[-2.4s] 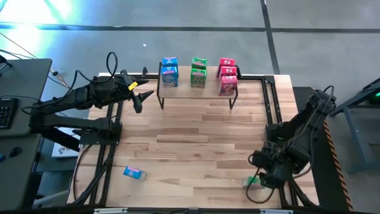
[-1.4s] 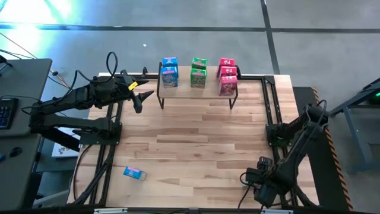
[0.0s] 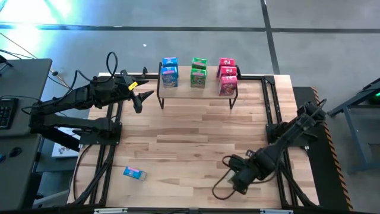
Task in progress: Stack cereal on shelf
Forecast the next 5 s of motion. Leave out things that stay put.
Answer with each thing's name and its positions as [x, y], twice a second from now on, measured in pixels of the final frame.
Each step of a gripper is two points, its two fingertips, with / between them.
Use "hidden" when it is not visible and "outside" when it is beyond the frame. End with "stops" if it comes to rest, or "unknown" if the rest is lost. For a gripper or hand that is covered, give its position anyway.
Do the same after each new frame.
green cereal box: hidden hidden [211, 141] [212, 125] [212, 128] stops
robot's right gripper: [239, 178]/[241, 173] [222, 162]/[224, 158] [214, 142]/[215, 137] [213, 126]/[213, 121] [210, 129]/[210, 124] [210, 131]/[210, 126] [210, 132]/[210, 123] [212, 112]/[214, 101] [228, 100]/[230, 89] [242, 101]/[245, 91] [245, 103]/[247, 94]

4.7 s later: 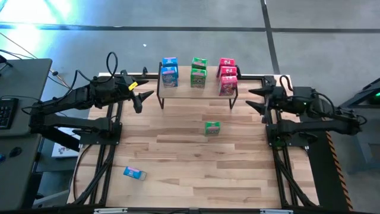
robot's left gripper: [149, 81]/[154, 91] [149, 81]/[154, 91] [149, 80]/[154, 90] [150, 79]/[154, 89] [164, 84]/[167, 95] [183, 84]/[185, 95] [199, 95]/[200, 105] [206, 104]/[207, 114] [208, 112]/[210, 123] [209, 120]/[210, 131] [209, 122]/[210, 133]

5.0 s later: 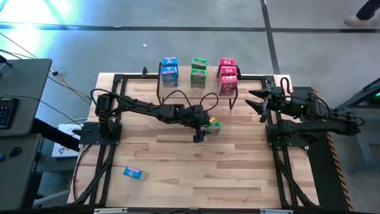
green cereal box: [212, 128] [209, 124] [205, 119] [202, 115] [195, 98] [195, 92] [196, 90] [197, 89] stops
robot's left gripper: [209, 122]/[210, 133] [210, 125]/[210, 131] [208, 125]/[208, 130] [199, 111]/[199, 116] [191, 92]/[192, 98] [189, 86]/[190, 92] [193, 87]/[193, 93] [194, 83]/[194, 89] stops

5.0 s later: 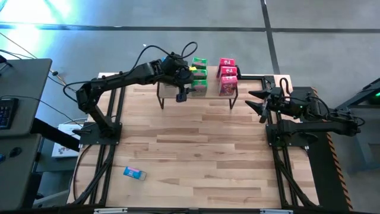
robot's left gripper: [195, 81]/[195, 90] [194, 78]/[195, 88] [191, 76]/[191, 86] [179, 80]/[180, 90] [160, 102]/[162, 113] [150, 123]/[152, 134] [142, 142]/[146, 153] [134, 152]/[133, 166] [126, 160]/[122, 173] [131, 166]/[126, 179] [134, 168]/[129, 181]

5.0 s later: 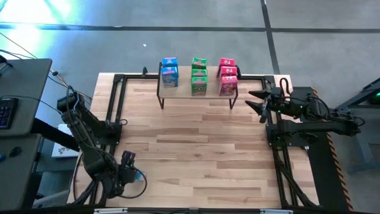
blue cereal box: [135, 174] [134, 174] [135, 172] [140, 159] [152, 131] [164, 107] [171, 93] [171, 90] [171, 88] stops
robot's left gripper: [134, 168]/[129, 181] [135, 171]/[132, 178] [133, 170]/[131, 176] [136, 156]/[134, 162] [148, 128]/[147, 133] [160, 103]/[159, 109] [169, 91]/[169, 97] [171, 84]/[171, 89] stops

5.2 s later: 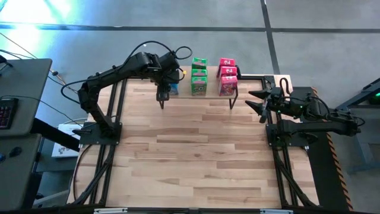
robot's left gripper: [169, 84]/[169, 89] [168, 81]/[168, 90] [169, 78]/[169, 88] [166, 73]/[167, 83] [154, 78]/[154, 88] [142, 92]/[142, 103] [138, 107]/[137, 118] [140, 111]/[139, 122] [148, 110]/[147, 120] [147, 100]/[149, 108] [148, 99]/[151, 107]

